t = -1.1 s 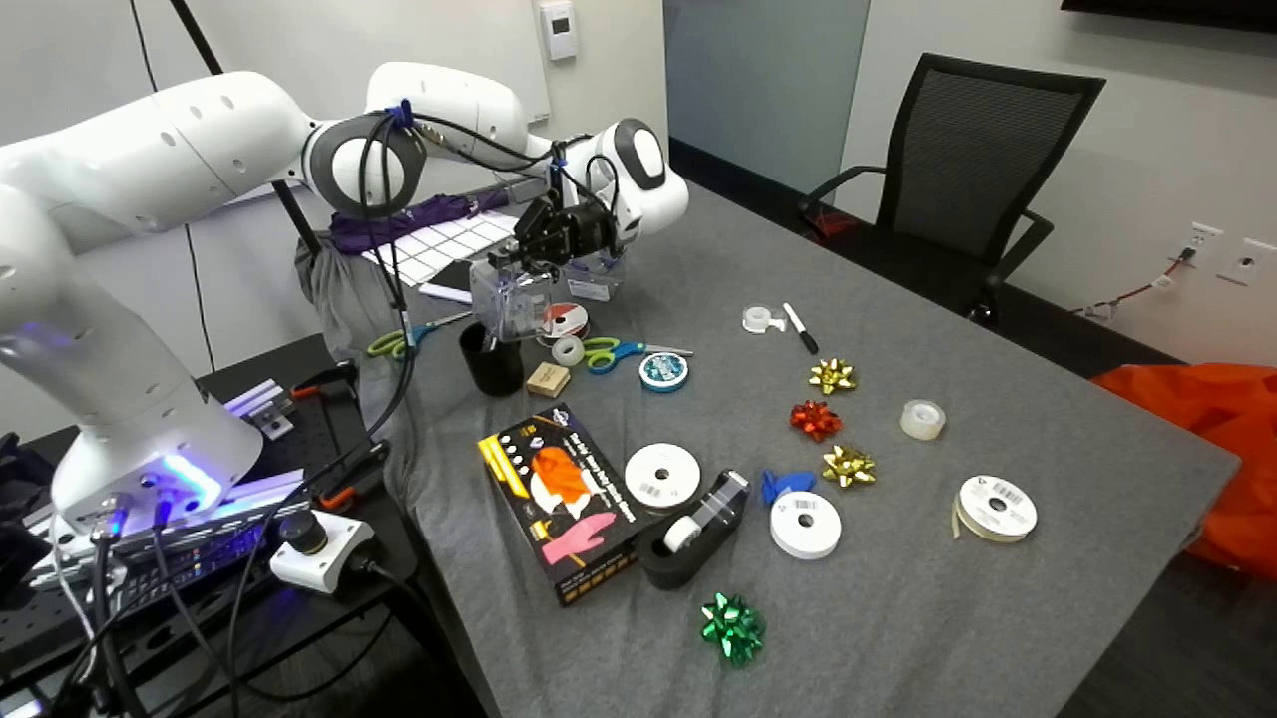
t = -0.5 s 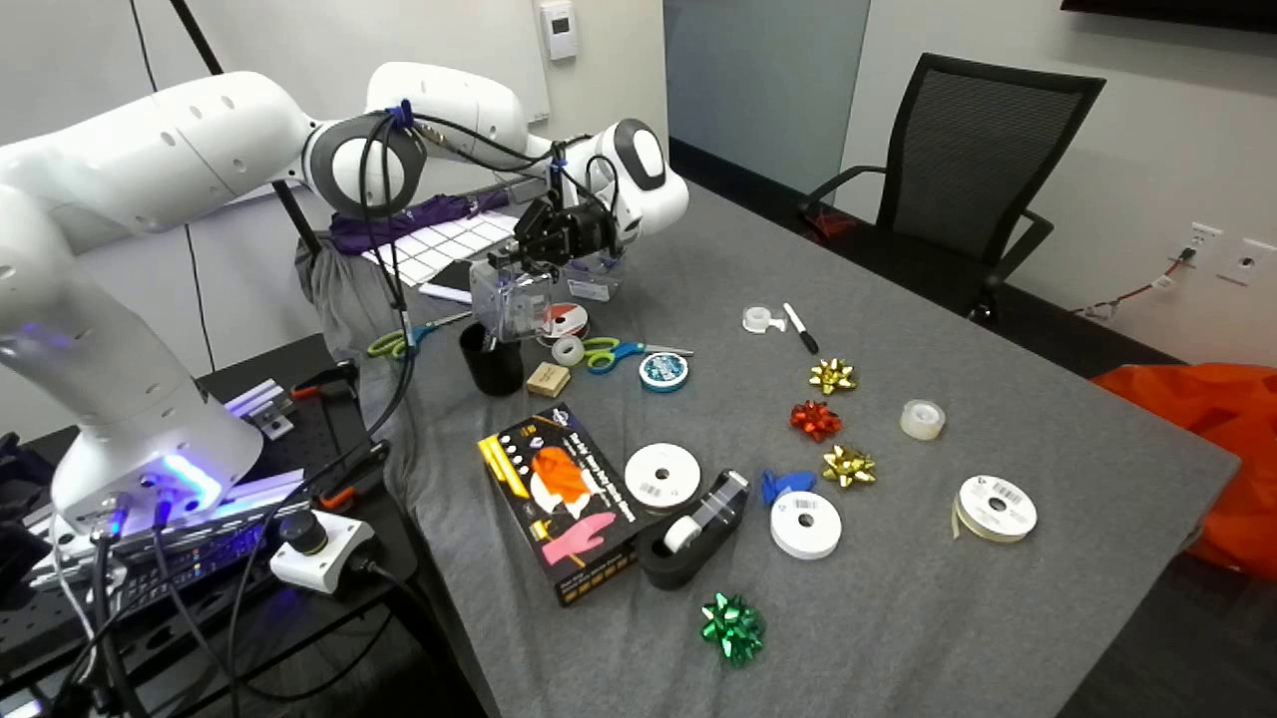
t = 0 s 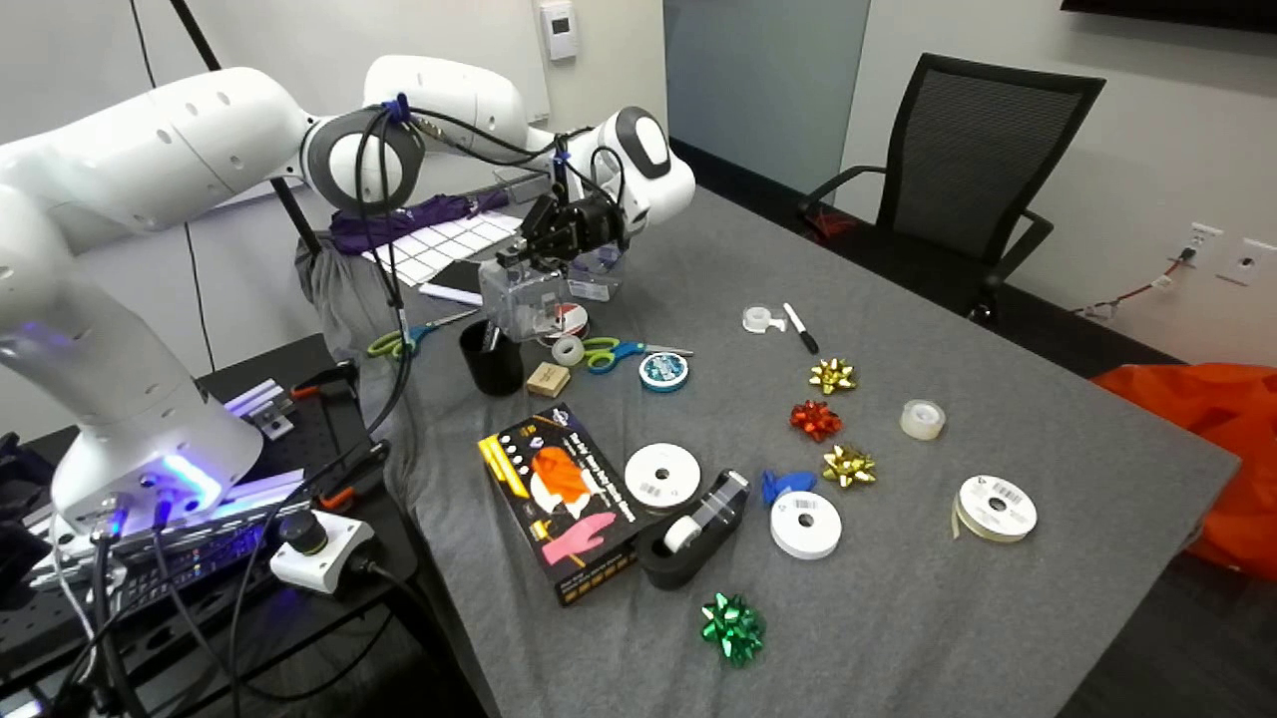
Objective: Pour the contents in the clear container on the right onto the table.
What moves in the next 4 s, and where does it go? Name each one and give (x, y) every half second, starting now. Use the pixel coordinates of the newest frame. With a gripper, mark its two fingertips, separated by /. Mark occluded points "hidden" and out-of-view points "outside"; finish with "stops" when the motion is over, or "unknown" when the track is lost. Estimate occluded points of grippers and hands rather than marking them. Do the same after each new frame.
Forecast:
clear plastic container: (523, 299) (559, 279) (618, 273) (683, 287) (720, 281) (726, 282) (714, 287) (704, 290) (694, 293)
gripper: (502, 264)/(503, 266) (530, 245)/(531, 247) (592, 257)/(593, 257) (659, 285)/(660, 285) (701, 283)/(701, 283) (707, 299)/(707, 298) (705, 305)/(704, 302) (695, 324)/(689, 303) (691, 319)/(681, 286)

